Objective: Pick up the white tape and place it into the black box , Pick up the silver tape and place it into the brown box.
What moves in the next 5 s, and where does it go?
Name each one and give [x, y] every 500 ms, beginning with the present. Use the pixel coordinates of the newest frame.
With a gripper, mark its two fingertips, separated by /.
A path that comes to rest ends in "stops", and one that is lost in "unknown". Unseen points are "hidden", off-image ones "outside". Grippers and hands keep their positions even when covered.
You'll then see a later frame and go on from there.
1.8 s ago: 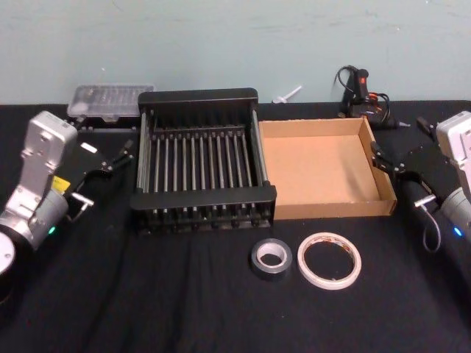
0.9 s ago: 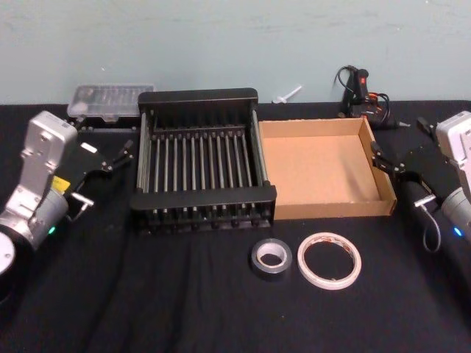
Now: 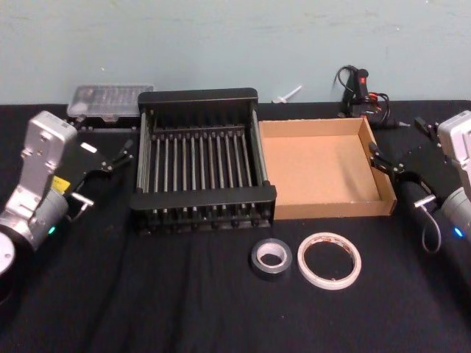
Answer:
robot's right gripper: [372, 142]/[415, 121] [368, 147]/[411, 126] [360, 171]/[403, 152] [348, 207]/[390, 187] [344, 236]/[385, 217] [344, 253]/[383, 234] [340, 256]/[379, 237] [337, 256]/[376, 237] [336, 258]/[374, 239] [336, 259]/[374, 240] [339, 256]/[369, 241]

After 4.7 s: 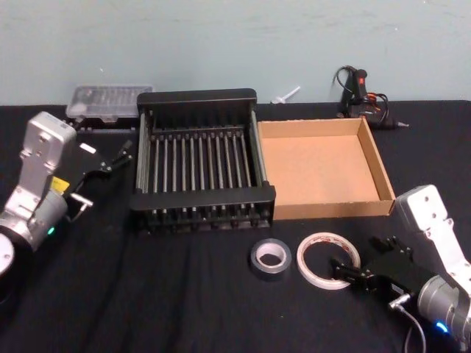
white tape roll: [328, 261] [328, 261] [335, 267] [336, 268] [344, 240] [353, 193] [337, 148] [296, 125] [250, 115] [216, 118] [207, 133]
robot's right gripper: [336, 259]/[374, 239] [343, 255]/[366, 243] [353, 251]/[359, 248] [355, 250]/[359, 248] [363, 223]/[367, 220] [378, 176]/[383, 174] [364, 129]/[368, 127] [324, 98]/[328, 95] [274, 85]/[278, 82] [231, 95]/[234, 91] [225, 110]/[229, 106]

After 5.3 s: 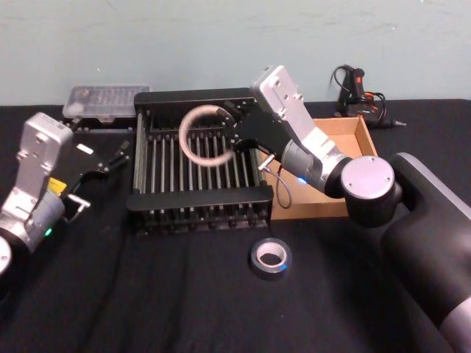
white tape roll: [208, 136] [218, 163] stops
robot's right gripper: [224, 110]/[229, 105] [216, 115]/[235, 97] [209, 122]/[242, 92] [213, 120]/[246, 91] [243, 118]/[279, 89] [280, 145]/[318, 117] [300, 188]/[337, 161] [290, 223]/[325, 195] [279, 246]/[312, 219] [273, 249]/[305, 222] [268, 249]/[299, 222]

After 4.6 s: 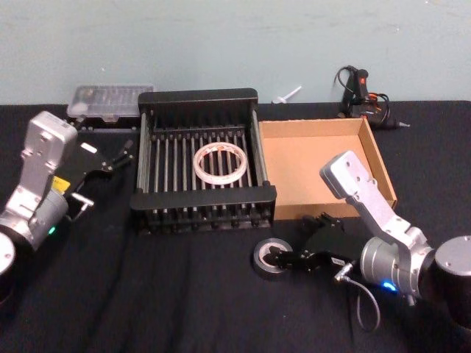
silver tape roll: [273, 259] [272, 259] [272, 258] [271, 258] [273, 255] [275, 252] [283, 244] [317, 215] [344, 165] [337, 131] [321, 132]
robot's right gripper: [272, 249]/[304, 221] [267, 250]/[298, 223] [267, 251]/[298, 224] [270, 248]/[294, 226] [278, 241]/[288, 233] [281, 239]/[286, 235] [283, 231]/[288, 226] [323, 203]/[329, 199] [359, 151]/[366, 147] [349, 116]/[356, 112] [325, 119]/[331, 117]

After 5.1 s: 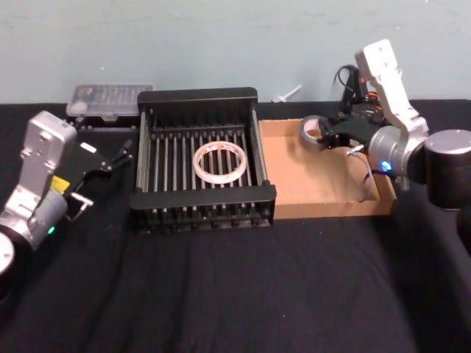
silver tape roll: [317, 134] [311, 144] [306, 153] stops
robot's right gripper: [323, 122]/[329, 120] [315, 136]/[321, 133] [312, 136]/[323, 132] [304, 139]/[331, 128] [300, 138]/[335, 125] [304, 119]/[342, 103] [314, 133]/[355, 115] [310, 156]/[351, 137] stops

